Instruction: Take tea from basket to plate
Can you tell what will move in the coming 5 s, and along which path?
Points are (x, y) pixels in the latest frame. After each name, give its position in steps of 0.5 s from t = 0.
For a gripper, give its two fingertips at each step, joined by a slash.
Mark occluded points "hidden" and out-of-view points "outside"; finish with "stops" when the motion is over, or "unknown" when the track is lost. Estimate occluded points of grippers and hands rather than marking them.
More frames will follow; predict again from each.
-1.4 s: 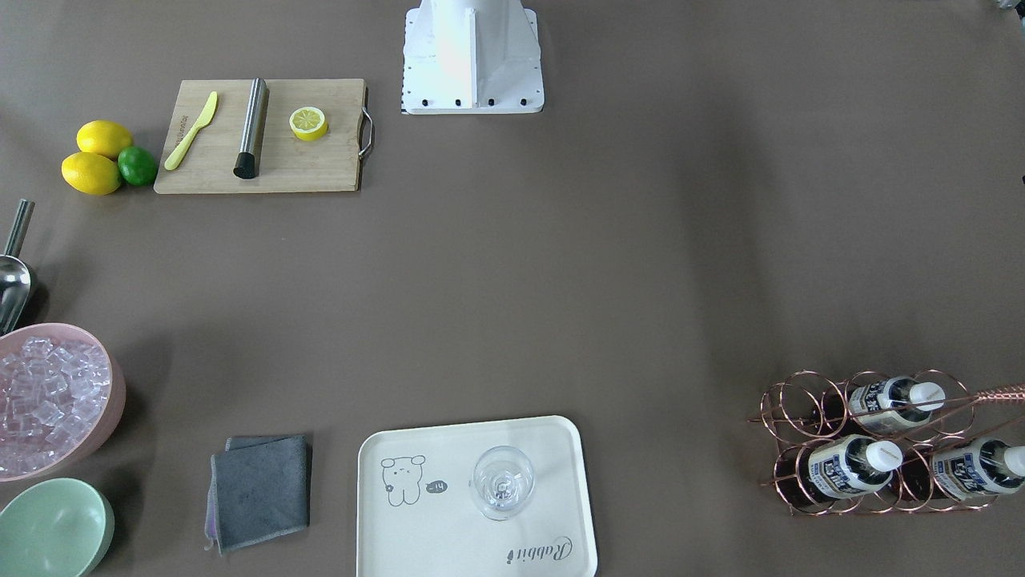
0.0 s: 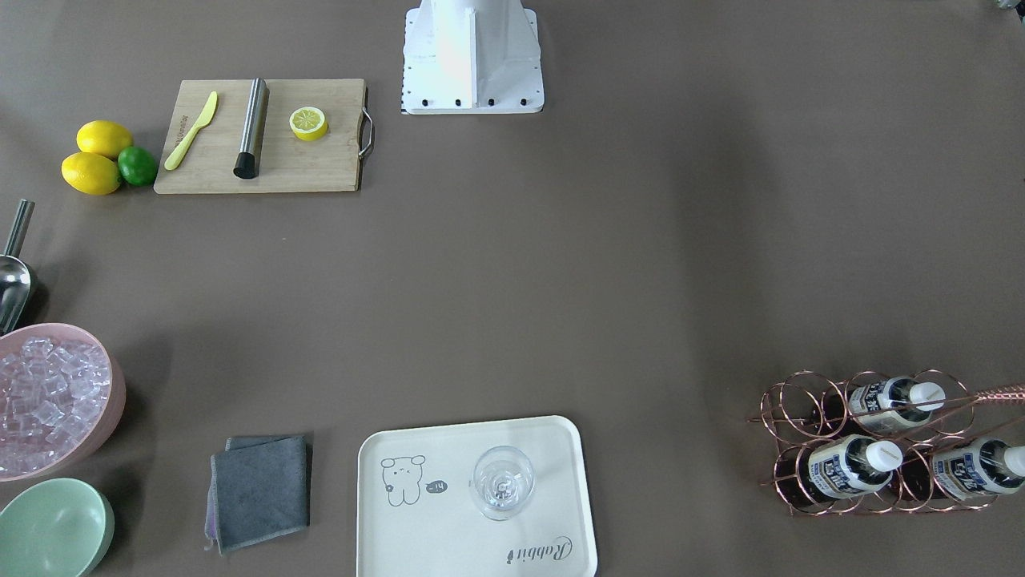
copper wire bottle basket: (878, 439) (878, 439) (878, 439) (878, 439) (878, 439) (878, 439) (878, 439) (878, 439) (883, 437) (895, 413) (870, 366)
white-capped tea bottle: (836, 470) (836, 470) (836, 470) (836, 470) (836, 470) (836, 470) (836, 470) (836, 470) (845, 474) (862, 453) (836, 406)
white-capped tea bottle: (879, 406) (879, 406) (879, 406) (879, 406) (879, 406) (879, 406) (879, 406) (879, 406) (886, 402) (901, 375) (877, 327)
white-capped tea bottle: (963, 471) (963, 471) (963, 471) (963, 471) (963, 471) (963, 471) (963, 471) (963, 471) (972, 467) (988, 443) (963, 395)
robot's left gripper: outside outside outside/(1017, 239) outside outside outside/(1023, 342) outside/(1006, 366) outside/(999, 378) outside/(1016, 403) outside outside

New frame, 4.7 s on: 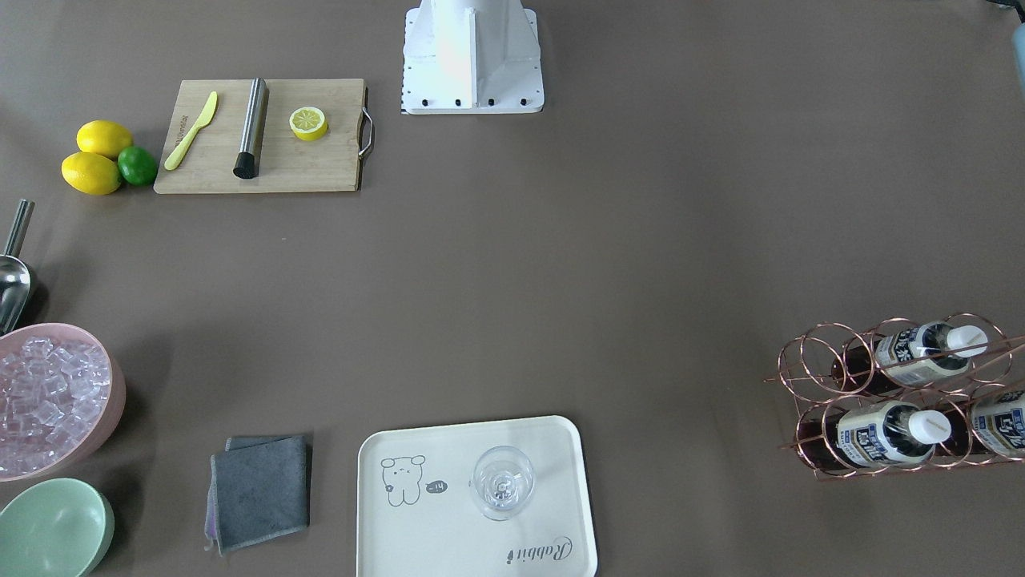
copper wire bottle basket: (902, 396) (844, 340) (787, 285) (694, 242) (573, 209) (517, 195) (490, 191) (463, 186) stops
white-capped tea bottle: (870, 436) (809, 381) (748, 326) (651, 281) (525, 243) (466, 226) (437, 220) (409, 213) stops
white-capped tea bottle: (910, 356) (850, 302) (790, 249) (695, 210) (575, 181) (517, 169) (488, 165) (459, 160) stops
white-capped tea bottle: (996, 428) (936, 369) (875, 309) (775, 266) (647, 236) (585, 222) (555, 216) (524, 210) stops
robot's left gripper: outside outside (952, 211)/(934, 195) (761, 189)/(751, 173) (607, 147)/(600, 131) (510, 113)/(506, 99) (472, 117)/(469, 103) (468, 118)/(465, 104) (471, 120)/(468, 106) stops
robot's right gripper: outside outside outside outside outside (115, 247)/(51, 249) (211, 224)/(149, 232) (295, 201)/(235, 208) (350, 192)/(292, 185) (418, 194)/(360, 176) (434, 193)/(378, 174)

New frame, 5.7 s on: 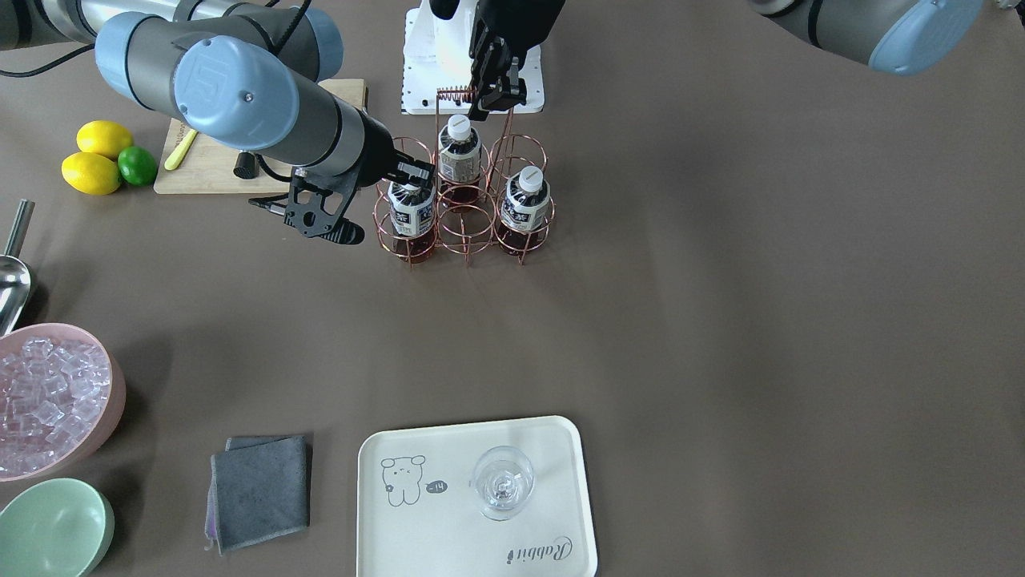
copper wire bottle basket: (463, 188) (463, 188) (463, 188) (463, 188) (461, 187) (451, 183) (475, 185) (529, 204) (614, 231) (705, 251) (767, 287)
white-capped tea bottle: (412, 212) (399, 230) (386, 248) (379, 295) (383, 397) (370, 465) (386, 483) (402, 490) stops
white-capped tea bottle: (460, 159) (460, 159) (460, 159) (460, 159) (459, 159) (454, 162) (477, 162) (529, 179) (612, 205) (706, 222) (767, 256)
white-capped tea bottle: (525, 207) (526, 207) (528, 208) (528, 208) (527, 209) (521, 214) (549, 214) (609, 231) (698, 259) (795, 278) (857, 317)
robot's left gripper: (475, 125)/(472, 112) (474, 124)/(471, 110) (474, 124)/(471, 110) (474, 124)/(471, 110) (475, 124)/(472, 110) (476, 106)/(473, 92) (492, 100)/(489, 86) (574, 120)/(567, 106) (685, 149)/(677, 135) (822, 165)/(811, 151) (892, 205)/(880, 190)
robot's right gripper: (430, 182)/(406, 175) (412, 182)/(389, 174) (359, 178)/(336, 169) (381, 238)/(356, 227) (379, 363)/(351, 351) (360, 440)/(332, 431) (385, 460)/(355, 457) (396, 464)/(363, 465) (427, 452)/(346, 456) (368, 396)/(285, 401) (190, 307)/(109, 316)

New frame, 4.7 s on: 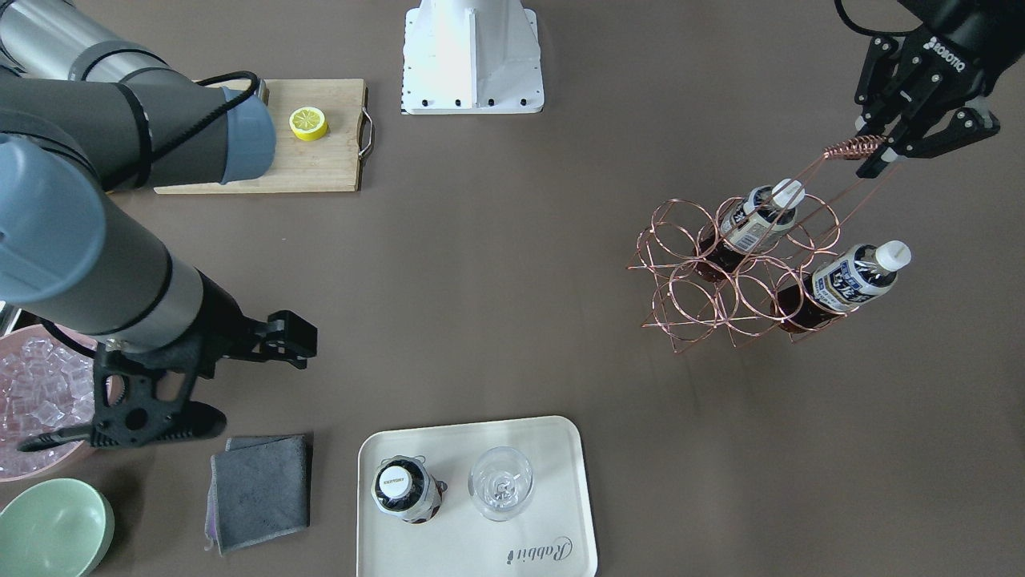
copper wire bottle basket: (746, 260) (785, 310) (823, 360) (853, 411) (875, 451) stops
white-capped tea bottle: (748, 229) (782, 278) (816, 327) (851, 375) (879, 413) (878, 417) stops
white-capped tea bottle: (839, 287) (872, 341) (904, 395) (939, 445) (967, 483) stops
robot's left gripper: (861, 178)/(849, 164) (914, 231)/(901, 215) (965, 315)/(950, 298) (1018, 382)/(1002, 363) outside outside outside outside outside outside outside
robot's right gripper: (302, 361)/(219, 370) (78, 265)/outside outside outside outside outside outside stops

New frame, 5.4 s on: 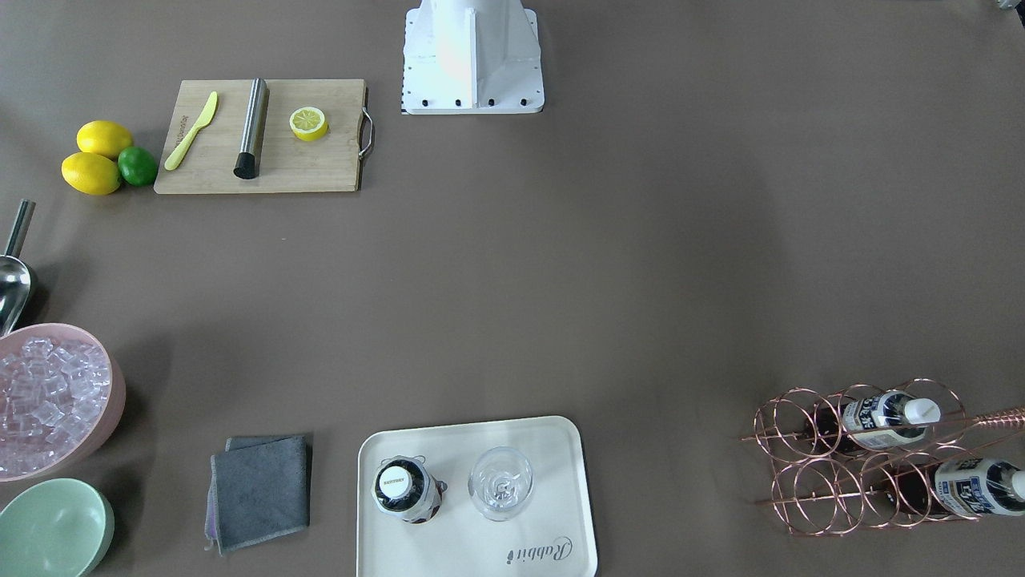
robot's left gripper: outside outside outside outside/(1023, 228) outside outside outside outside stops

